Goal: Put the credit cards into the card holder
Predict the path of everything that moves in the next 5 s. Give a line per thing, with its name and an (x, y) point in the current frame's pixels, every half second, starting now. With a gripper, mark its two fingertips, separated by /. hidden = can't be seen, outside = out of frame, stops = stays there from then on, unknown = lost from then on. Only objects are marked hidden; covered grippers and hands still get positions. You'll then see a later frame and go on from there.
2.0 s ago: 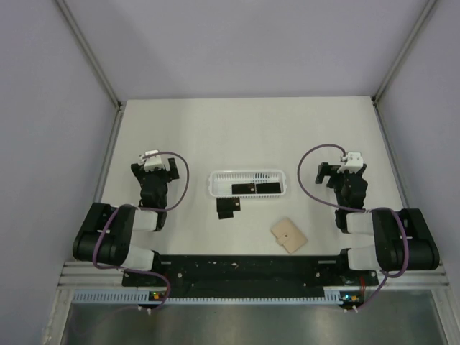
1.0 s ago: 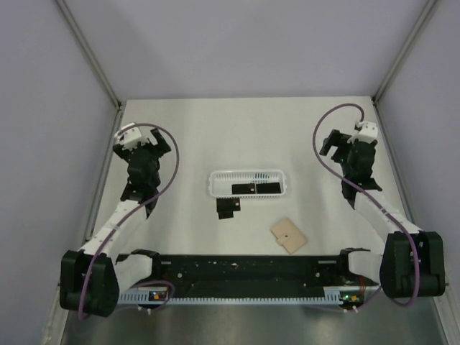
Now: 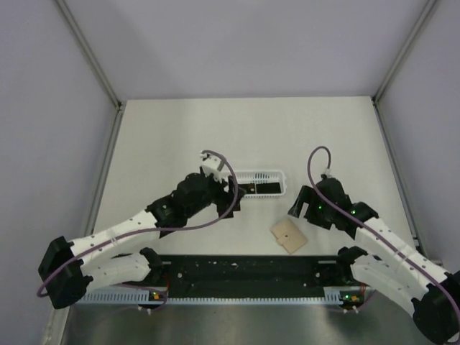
tan card holder: (289, 236) (289, 236) (289, 236) (289, 235) (288, 235) (283, 233) (276, 229) (274, 229) stops
robot's left gripper: (227, 183)/(244, 191) (260, 215)/(271, 227) (270, 210)/(281, 221) (272, 213)/(283, 223) (275, 221)/(284, 230) (262, 230)/(270, 239) (262, 239)/(270, 248) (261, 240)/(269, 250) (250, 227)/(261, 235) stops
robot's right gripper: (290, 211)/(309, 219) (298, 224)/(312, 235) (298, 237)/(309, 247) (296, 237)/(302, 245) (297, 231)/(303, 239) (286, 221)/(295, 227) (267, 208)/(277, 211) (258, 200)/(269, 202) (267, 219)/(284, 220) (273, 225)/(287, 226) (273, 222)/(287, 226)

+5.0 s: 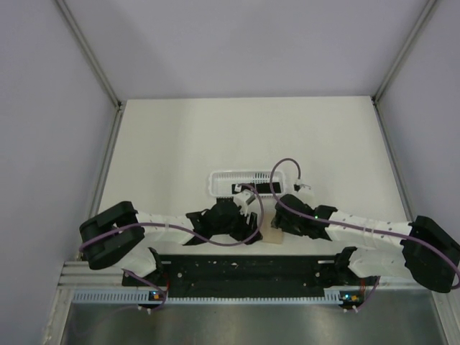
tan card holder: (272, 229) (270, 229) (271, 227) (270, 212) (260, 203) (255, 201) (252, 200) (238, 191) (231, 203) (230, 205) (228, 196)
robot's left gripper: (250, 230)/(261, 237) (251, 230)/(262, 237) (243, 224)/(255, 229) (241, 205)/(253, 213) (236, 202)/(247, 210) (245, 201)/(251, 210) (250, 207)/(250, 208) (233, 193)/(233, 194) (226, 211)/(226, 211) (226, 210)/(226, 210) (224, 197)/(225, 198)
robot's right gripper: (274, 222)/(287, 226) (274, 219)/(279, 221) (281, 220)/(281, 220) (280, 202)/(280, 202) (269, 192)/(269, 192) (266, 189)/(266, 189) (266, 189)/(266, 189) (274, 174)/(277, 175) (275, 205)/(275, 205) (277, 207)/(277, 207) (274, 192)/(274, 192)

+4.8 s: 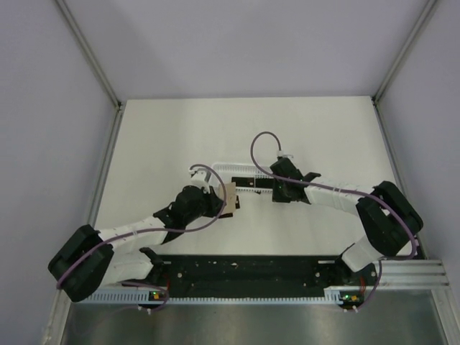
tan card holder: (227, 198) (230, 193) (234, 191) (237, 193) (235, 193) (237, 192) (248, 209) (257, 222) (254, 225) stops
robot's left gripper: (223, 202)/(224, 202) (226, 192)/(227, 192) (232, 195)/(233, 195) (235, 198)/(235, 198) (231, 198)/(231, 198) (231, 194)/(232, 194) (243, 214)/(244, 214) (250, 225)/(255, 227) (227, 206)/(243, 208) (203, 209)/(214, 207) (210, 208)/(213, 208)
robot's right gripper: (275, 198)/(275, 198) (269, 186)/(270, 186) (245, 189)/(256, 189) (239, 193)/(251, 193) (238, 193)/(247, 194) (266, 201)/(273, 201) (270, 190)/(279, 190) (274, 192)/(283, 193) (270, 195)/(278, 195) (242, 204)/(247, 204) (237, 204)/(241, 204)

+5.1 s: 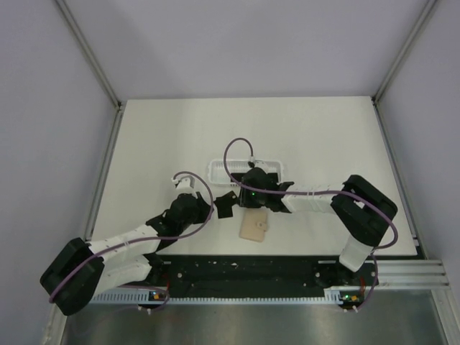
black credit card: (226, 201) (226, 201) (222, 202) (219, 205) (217, 206) (217, 206) (217, 206) (217, 206) (217, 206) (217, 206) (220, 208)
robot's left gripper: (210, 208)/(212, 207) (210, 208)/(210, 208) (210, 207)/(210, 207) (207, 208)/(207, 208) (207, 212)/(207, 212) (211, 203)/(211, 203) (211, 195)/(211, 195) (209, 197)/(209, 197) (211, 197)/(211, 197) (211, 201)/(211, 201) (211, 205)/(211, 205)
robot's right gripper: (238, 202)/(243, 202) (236, 196)/(241, 196) (226, 196)/(231, 196) (224, 199)/(228, 199) (229, 206)/(233, 206) (234, 208)/(238, 208) (228, 199)/(232, 198) (229, 203)/(233, 202) (227, 203)/(231, 203) (227, 204)/(231, 204) (227, 207)/(231, 207)

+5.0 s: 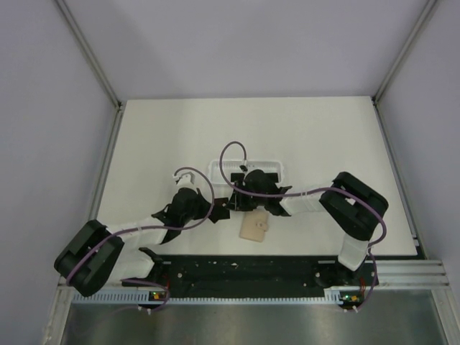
black credit card: (220, 208) (221, 213) (221, 214) (224, 220) (224, 221) (224, 222) (223, 223) (222, 223) stops
black credit card: (218, 211) (218, 218) (218, 223) (221, 231) (221, 231) (221, 232) (220, 233) (216, 232) stops
robot's left gripper: (211, 205)/(211, 205) (212, 209)/(212, 209) (213, 214)/(213, 214) (216, 220)/(216, 220) (216, 222)/(216, 222) (212, 225)/(212, 225) (210, 219)/(210, 219) (216, 213)/(216, 213) (220, 209)/(220, 209) (216, 202)/(216, 202) (206, 213)/(206, 213)
robot's right gripper: (227, 207)/(231, 207) (226, 211)/(230, 211) (227, 216)/(231, 216) (229, 223)/(233, 223) (232, 227)/(236, 227) (228, 218)/(232, 217) (229, 218)/(233, 217) (226, 217)/(230, 217) (226, 211)/(230, 211) (231, 206)/(235, 206) (240, 210)/(244, 209)

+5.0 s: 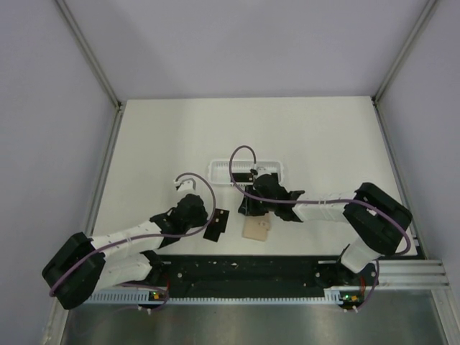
black credit card: (220, 221) (221, 221) (226, 228) (227, 231) stops
black credit card: (213, 229) (216, 231) (220, 238) (223, 242) (224, 244) (224, 244) (225, 245) (227, 249) stops
robot's left gripper: (206, 214)/(206, 214) (213, 218)/(213, 218) (217, 228)/(217, 228) (218, 235)/(218, 235) (217, 237)/(217, 237) (216, 238)/(216, 238) (216, 239)/(216, 239) (219, 246)/(219, 246) stops
robot's right gripper: (240, 210)/(244, 209) (242, 206)/(246, 206) (244, 206)/(248, 206) (242, 211)/(247, 210) (235, 228)/(239, 227) (235, 234)/(239, 233) (234, 242)/(238, 240) (233, 250)/(239, 249) (233, 253)/(240, 253) (229, 255)/(235, 255) (231, 258)/(237, 258)

